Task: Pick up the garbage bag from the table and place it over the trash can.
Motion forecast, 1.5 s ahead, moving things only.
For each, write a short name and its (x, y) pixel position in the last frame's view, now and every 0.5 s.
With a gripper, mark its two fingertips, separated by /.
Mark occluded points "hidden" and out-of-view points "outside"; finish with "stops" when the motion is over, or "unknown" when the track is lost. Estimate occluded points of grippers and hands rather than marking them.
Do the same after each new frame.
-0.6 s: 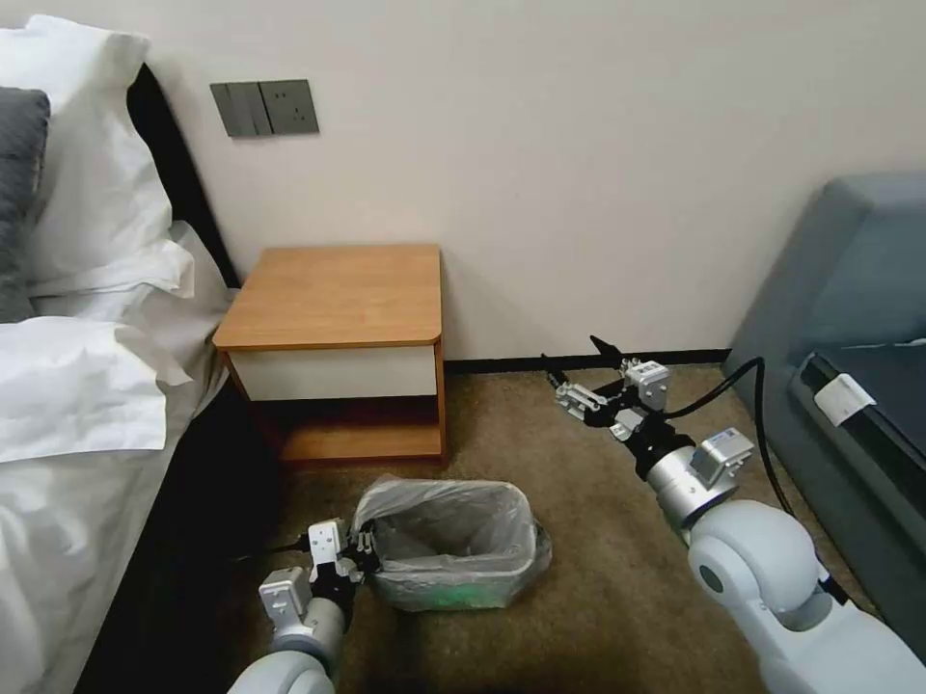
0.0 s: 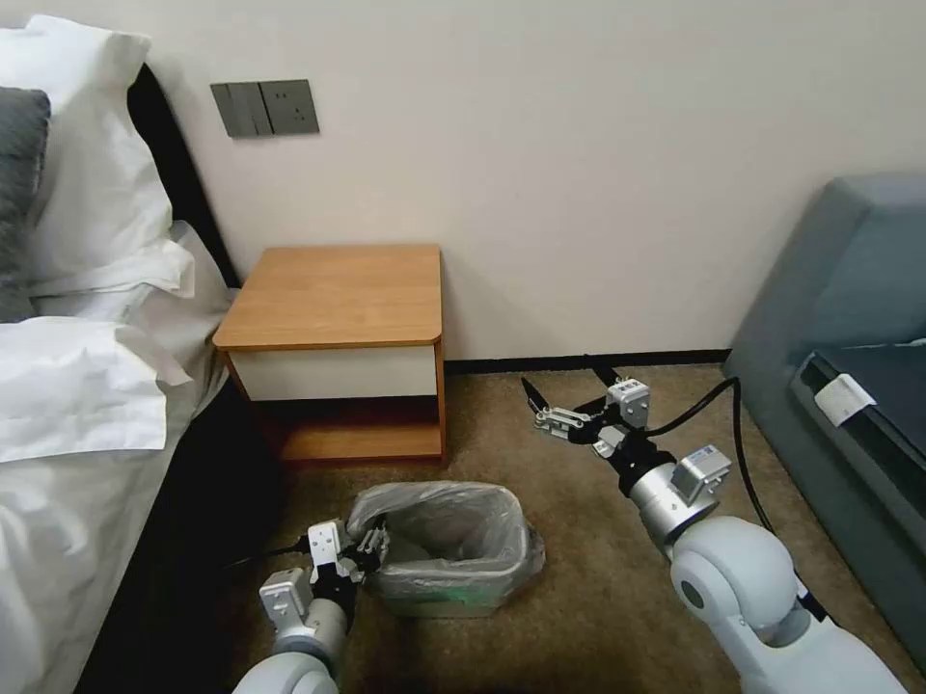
robot's left gripper: (354, 518)/(384, 510) (312, 500)/(373, 482) (315, 465)/(378, 462) (310, 469)/(374, 467)
robot's right gripper: (588, 359)/(526, 381) (577, 381)/(516, 401) (574, 427)/(511, 441) (582, 431)/(519, 444)

